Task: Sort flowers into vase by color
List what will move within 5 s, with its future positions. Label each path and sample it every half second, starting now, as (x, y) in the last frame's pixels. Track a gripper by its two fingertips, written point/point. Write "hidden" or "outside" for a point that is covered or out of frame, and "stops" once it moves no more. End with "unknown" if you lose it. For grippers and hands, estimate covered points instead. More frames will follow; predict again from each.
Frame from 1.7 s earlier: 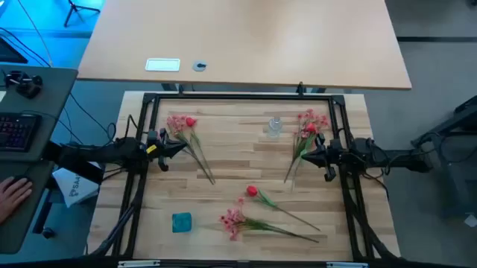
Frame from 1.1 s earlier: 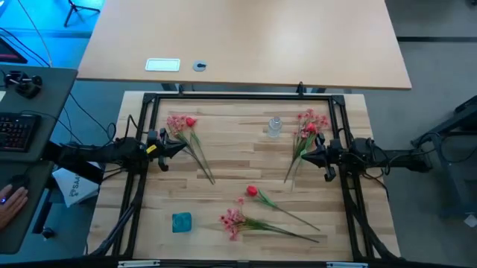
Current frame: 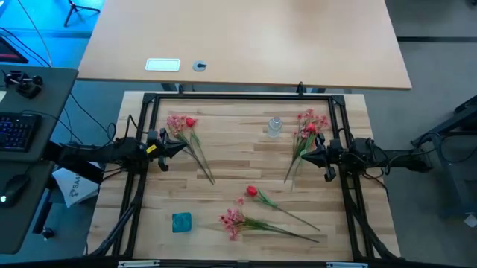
robot's right gripper: (301, 157)/(301, 157) (301, 157)/(301, 157) (301, 157)/(301, 157) (303, 154)/(303, 154) (328, 132)/(328, 132) (287, 165)/(287, 163) (301, 171)/(305, 172) (300, 160)/(304, 161) (297, 169)/(301, 169) (296, 167)/(300, 168) (300, 156)/(304, 157)

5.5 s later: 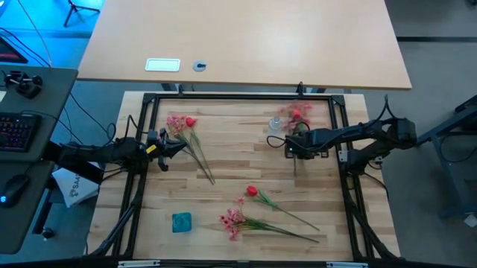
red tulip: (295, 139) (298, 104) (300, 86) (295, 86) (286, 85) (287, 87) (285, 91) (283, 95) (286, 104) (286, 106) (297, 114)
robot's right gripper: (304, 157)/(304, 157) (313, 133)/(313, 133) (283, 100)/(283, 100) (281, 100)/(281, 100) (276, 99)/(276, 99) (278, 96)/(278, 96) (273, 104)/(273, 104) (276, 110)/(276, 110) (280, 114)/(282, 111) (284, 133)/(288, 127) (290, 164)/(288, 162)

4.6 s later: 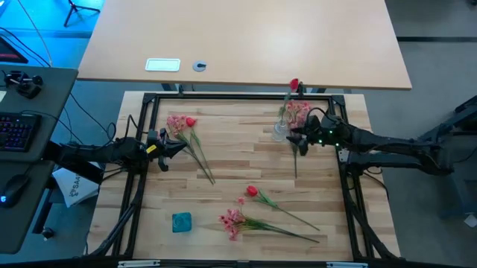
red tulip: (286, 106) (300, 115) (300, 113) stops
red tulip: (278, 207) (278, 207) (278, 207) (278, 207) (278, 207) (278, 207) (277, 193) (277, 162) (282, 117) (285, 113) (288, 109)
robot's right gripper: (286, 137)/(290, 131) (292, 174)/(290, 171) (299, 213)/(299, 211) (280, 229)/(285, 221) (276, 214)/(282, 207) (277, 215)/(282, 207) (280, 204)/(280, 203) (269, 169)/(269, 169) (282, 109)/(282, 109) (283, 103)/(283, 103) (289, 102)/(289, 102)

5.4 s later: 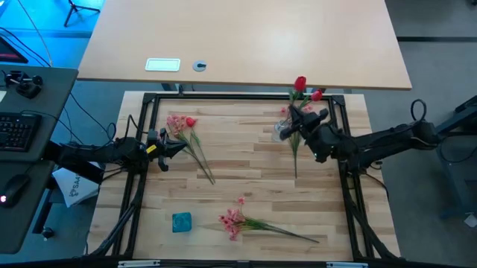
red tulip: (291, 105) (289, 106) (285, 108) (281, 110) stops
robot's left gripper: (187, 144)/(187, 144) (187, 144)/(187, 144) (187, 144)/(187, 144) (187, 144)/(187, 144) (187, 144)/(187, 144) (187, 144)/(187, 144) (178, 132)/(178, 132) (191, 134)/(196, 137) (202, 154)/(209, 153) (196, 147)/(204, 146) (195, 146)/(203, 145)
robot's right gripper: (290, 106)/(290, 106) (286, 105)/(286, 105) (284, 107)/(288, 105) (276, 121)/(286, 114) (266, 156)/(270, 149) (255, 184)/(254, 178) (256, 142)/(256, 138) (253, 133)/(252, 129) (260, 142)/(255, 139) (266, 143)/(259, 141) (266, 140)/(258, 137)

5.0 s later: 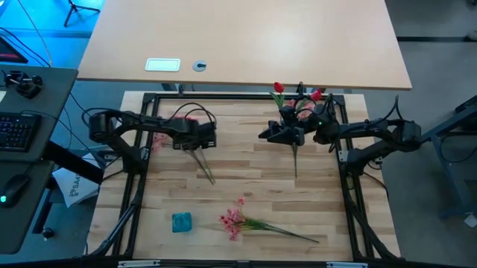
red tulip: (199, 147) (206, 138) (219, 114) (236, 100) (264, 107) (283, 105) (285, 105) (285, 104) (285, 105) (284, 100) (284, 100)
robot's left gripper: (195, 146)/(203, 145) (201, 145)/(202, 145) (223, 112)/(223, 112) (238, 106)/(238, 106) (269, 109)/(269, 109) (288, 103)/(288, 103) stops
robot's right gripper: (266, 140)/(258, 137) (266, 139)/(258, 136) (288, 121)/(274, 117) (272, 117)/(259, 107) (299, 96)/(284, 79) (293, 92)/(283, 75) (288, 99)/(278, 83) (288, 99)/(278, 83) (287, 99)/(278, 84) stops

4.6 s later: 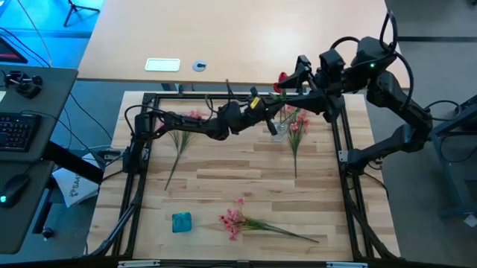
red tulip: (283, 99) (284, 100) (282, 107) (280, 114) (279, 118) stops
robot's left gripper: (286, 98)/(286, 98) (286, 101)/(286, 101) (285, 108)/(286, 111) (274, 112)/(278, 121) (238, 112)/(242, 121) (216, 116)/(222, 124) (204, 109)/(210, 115) (197, 124)/(200, 132) stops
robot's right gripper: (286, 102)/(277, 87) (285, 102)/(277, 88) (285, 102)/(277, 88) (285, 102)/(277, 87) (285, 102)/(277, 87) (283, 143)/(274, 130) (289, 200)/(288, 186) (274, 242)/(280, 229) (277, 237)/(281, 224) (284, 239)/(289, 226) (279, 237)/(282, 224)

